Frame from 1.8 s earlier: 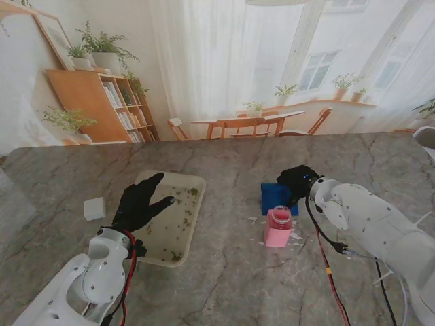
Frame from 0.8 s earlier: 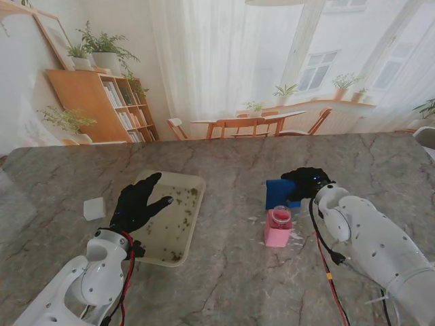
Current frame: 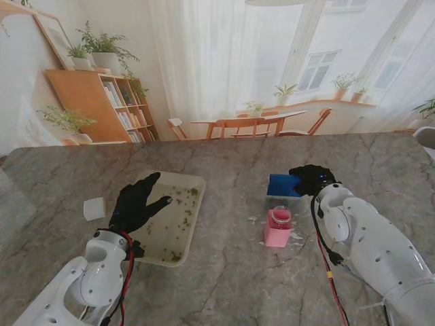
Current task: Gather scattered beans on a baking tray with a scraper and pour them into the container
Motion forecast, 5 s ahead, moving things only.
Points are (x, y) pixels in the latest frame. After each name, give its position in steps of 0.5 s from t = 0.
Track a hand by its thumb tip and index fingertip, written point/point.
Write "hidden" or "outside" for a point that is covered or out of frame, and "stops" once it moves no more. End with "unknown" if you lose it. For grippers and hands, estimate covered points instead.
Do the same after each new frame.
blue scraper: (285, 185) (287, 166) (272, 145) (241, 153) (216, 169) (207, 174) (206, 175) (202, 177) (200, 177) (184, 176) (172, 174)
left hand: (170, 200)/(159, 173) (169, 198)/(157, 172) (167, 196)/(153, 168) (172, 187)/(156, 153) (191, 181)/(175, 141) (207, 182)/(195, 144) (214, 187)/(207, 155) (210, 183)/(210, 162) (206, 183)/(209, 162) (188, 181)/(192, 162) (175, 179)/(181, 163)
right hand: (294, 190)/(290, 172) (297, 170)/(294, 153) (283, 149)/(280, 129) (252, 157)/(249, 137) (227, 173)/(223, 153) (220, 179)/(214, 159) (220, 180)/(214, 160) (216, 183)/(209, 162) (206, 187)/(210, 163) (227, 169)/(235, 150) (262, 158)/(272, 146)

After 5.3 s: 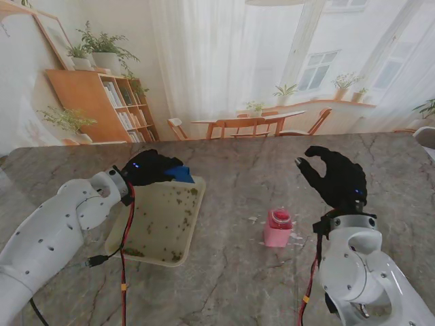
blue scraper: (172, 174) (172, 179) (173, 181) (175, 184) (177, 187) (171, 202) (167, 213) (164, 224) (160, 233) (159, 226) (158, 208)
small green beans: (169, 225) (169, 225) (169, 225) (169, 225) (169, 225) (168, 228) (167, 232) (164, 238) (161, 244) stops
left hand: (174, 177)/(182, 164) (175, 181)/(184, 168) (175, 183)/(184, 172) (177, 187)/(186, 176) (178, 192)/(188, 181) (172, 204)/(182, 194) (169, 216)/(179, 205) (166, 227)/(177, 217) (163, 237)/(173, 226) (161, 231)/(170, 218) (160, 212)/(169, 199)
right hand: (297, 161)/(306, 153) (298, 184)/(303, 179) (293, 189)/(297, 183) (295, 187)/(298, 181) (294, 187)/(296, 182) (292, 187)/(296, 182) (294, 187)/(296, 182) stops

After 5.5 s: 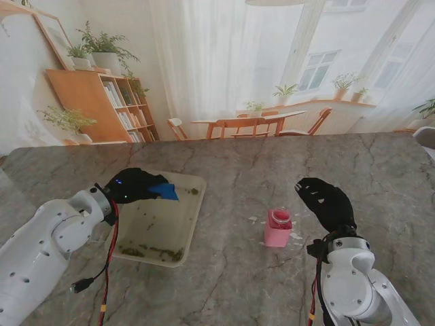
blue scraper: (157, 191) (160, 183) (160, 178) (161, 182) (162, 186) (155, 200) (151, 215) (149, 225) (148, 237) (148, 245) (147, 251)
left hand: (160, 195)/(167, 181) (163, 185)/(171, 173) (161, 181)/(169, 168) (161, 185)/(170, 173) (162, 190)/(172, 178) (156, 204)/(166, 193) (151, 219)/(161, 207) (148, 230)/(160, 218) (146, 242)/(159, 229) (145, 250)/(160, 237) (145, 257)/(160, 243)

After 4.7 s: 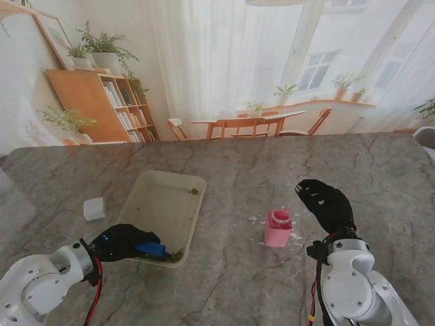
blue scraper: (148, 249) (147, 253) (151, 226) (156, 201) (160, 193) (166, 193) (171, 196) (171, 190) (171, 183) (174, 181) (179, 182)
left hand: (145, 254)/(160, 241) (144, 258)/(159, 245) (151, 232)/(162, 218) (158, 207)/(165, 193) (162, 197)/(169, 184) (168, 197)/(176, 183) (173, 200)/(181, 187) (173, 193)/(179, 179) (174, 186)/(178, 170) (178, 183)/(181, 167) (183, 185)/(187, 169)

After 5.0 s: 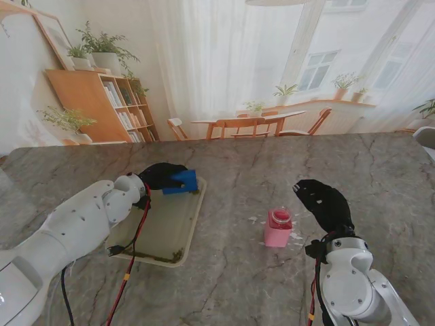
blue scraper: (179, 182) (181, 186) (179, 194) (176, 204) (174, 215) (170, 226) (167, 236) (165, 243) (163, 248) (161, 247) (159, 227)
left hand: (183, 185)/(187, 169) (184, 191)/(190, 176) (181, 199)/(188, 185) (178, 209)/(187, 195) (175, 221)/(185, 207) (171, 232)/(182, 218) (168, 242)/(180, 228) (166, 250)/(178, 235) (163, 256)/(176, 241) (161, 254)/(174, 240) (160, 234)/(169, 218)

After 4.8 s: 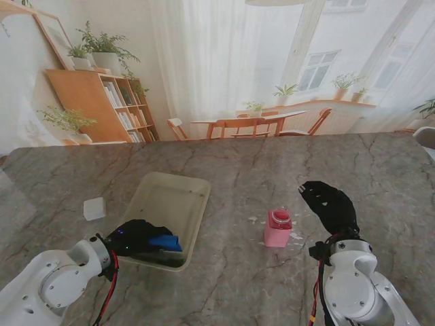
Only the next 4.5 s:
blue scraper: (160, 242) (157, 202) (137, 189) (102, 197) (72, 240) (60, 257) (62, 255) (66, 250) (67, 253) (67, 254)
left hand: (160, 249)/(172, 234) (160, 209)/(163, 192) (141, 191)/(136, 173) (107, 197)/(94, 181) (80, 237)/(62, 222) (68, 253)/(46, 241) (69, 250)/(47, 239) (73, 245)/(50, 233) (75, 241)/(49, 223) (100, 218)/(79, 200)

